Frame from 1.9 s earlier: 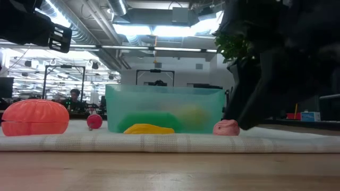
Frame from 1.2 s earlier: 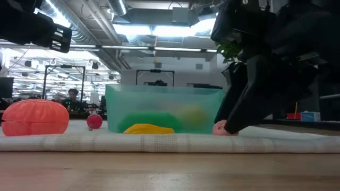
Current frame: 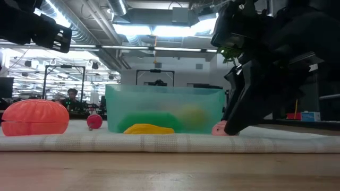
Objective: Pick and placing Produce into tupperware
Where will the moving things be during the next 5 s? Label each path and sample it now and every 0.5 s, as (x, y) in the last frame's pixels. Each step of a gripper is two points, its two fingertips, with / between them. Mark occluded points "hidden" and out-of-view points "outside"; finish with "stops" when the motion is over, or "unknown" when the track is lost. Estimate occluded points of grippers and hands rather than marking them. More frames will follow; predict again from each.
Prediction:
pink toy produce: (225, 129) (225, 128) (221, 94) (220, 60) (232, 26) (246, 24) (246, 30) (227, 36) (206, 43) (195, 52) (184, 62)
robot's left gripper: (58, 30)/(43, 23) (58, 29)/(43, 24) (56, 29)/(45, 24) (55, 28)/(47, 25) (53, 27)/(49, 26) (52, 27)/(51, 26) (60, 31)/(58, 30) (62, 32)/(56, 29) (64, 32)/(54, 28) stops
robot's right gripper: (227, 134)/(223, 131) (225, 132)/(224, 132) (219, 105)/(218, 105) (218, 59)/(218, 60) (231, 21)/(231, 22) (247, 27)/(247, 27) (248, 27)/(247, 28) (235, 32)/(235, 33) (202, 43)/(202, 43) (184, 53)/(184, 54) (184, 62)/(184, 62)

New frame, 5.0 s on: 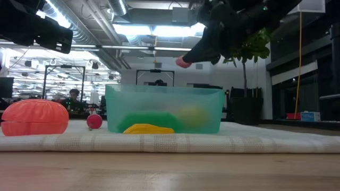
pink toy produce: (184, 62) (175, 94) (169, 108) stops
robot's left gripper: (66, 33)/(52, 28) (63, 38)/(52, 34) (61, 38)/(54, 36) (60, 37)/(55, 36) (71, 47)/(70, 46) (78, 65)/(78, 65) (91, 57)/(88, 56) (97, 59)/(82, 55) (95, 83)/(76, 84) (100, 106)/(82, 108) (103, 106)/(86, 107)
robot's right gripper: (184, 62)/(184, 62) (178, 92)/(178, 92) (175, 98)/(175, 98) (167, 79)/(170, 83) (197, 44)/(194, 51) (208, 23)/(202, 35) stops

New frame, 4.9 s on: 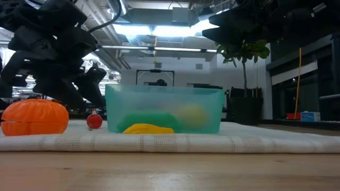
red toy cherry: (95, 121) (95, 121) (95, 121) (95, 121) (95, 121) (95, 121) (95, 121) (94, 121) (94, 121) (89, 105) (89, 78)
robot's left gripper: (103, 105)/(86, 108) (105, 103)/(89, 104) (107, 99)/(90, 101) (103, 105)/(83, 107) (106, 125)/(85, 131) (105, 127)/(84, 132) (104, 123)/(86, 127) (103, 122)/(90, 125) (103, 122)/(92, 124) (96, 114)/(86, 115) (96, 80)/(88, 80)

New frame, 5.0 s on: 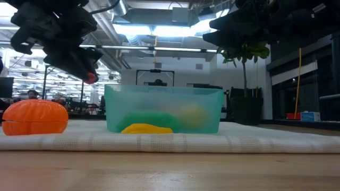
red toy cherry: (89, 78) (96, 74) (99, 65) (102, 52) (102, 46) (102, 43) (112, 47) (124, 50) (132, 59) (133, 64) (135, 82)
robot's left gripper: (96, 80)/(88, 80) (101, 77)/(96, 75) (105, 68)/(99, 66) (107, 53)/(102, 50) (107, 46)/(102, 43) (105, 41)/(99, 37) (117, 48)/(111, 44) (127, 49)/(122, 45) (138, 62)/(133, 58) (138, 66)/(134, 63) (140, 84)/(136, 82)
robot's right gripper: (209, 26)/(203, 38) (209, 27)/(203, 38) (209, 27)/(203, 39) (210, 32)/(204, 44) (210, 32)/(204, 43) (210, 32)/(204, 43) (209, 32)/(204, 43) (210, 33)/(204, 44) (210, 34)/(204, 45) (211, 39)/(205, 50) (211, 38)/(205, 49)

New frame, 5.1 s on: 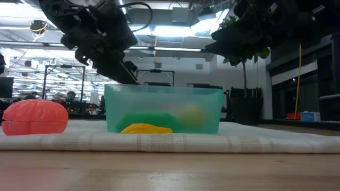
robot's left gripper: (140, 87)/(136, 85) (142, 89)/(136, 86) (129, 64)/(121, 59) (104, 40)/(93, 33) (91, 37)/(78, 30) (87, 31)/(75, 23) stops
robot's right gripper: (211, 38)/(205, 49) (211, 38)/(205, 50) (211, 39)/(205, 50) (218, 26)/(209, 36) (198, 41)/(186, 47) (170, 91)/(160, 88) (161, 116)/(154, 107) (158, 130)/(151, 119) (156, 128)/(152, 121) (158, 144)/(154, 134) (149, 141)/(146, 133)

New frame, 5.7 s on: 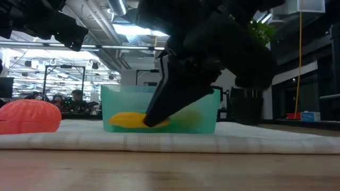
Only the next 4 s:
yellow toy banana: (138, 120) (145, 83) (153, 46) (174, 24) (180, 25) (186, 25) (182, 37) (173, 52) (164, 75)
robot's left gripper: (86, 32)/(75, 24) (86, 32)/(75, 24) (86, 32)/(75, 25) (86, 33)/(75, 25) (86, 33)/(75, 25) (89, 35)/(80, 28) (89, 37)/(80, 30) (88, 39)/(80, 33) (88, 41)/(79, 35)
robot's right gripper: (149, 124)/(149, 124) (148, 101)/(148, 101) (161, 55)/(161, 55) (193, 17)/(193, 17) (204, 23)/(204, 23) (200, 28)/(200, 28) (177, 42)/(177, 42) (179, 54)/(179, 54) (170, 83)/(170, 83)

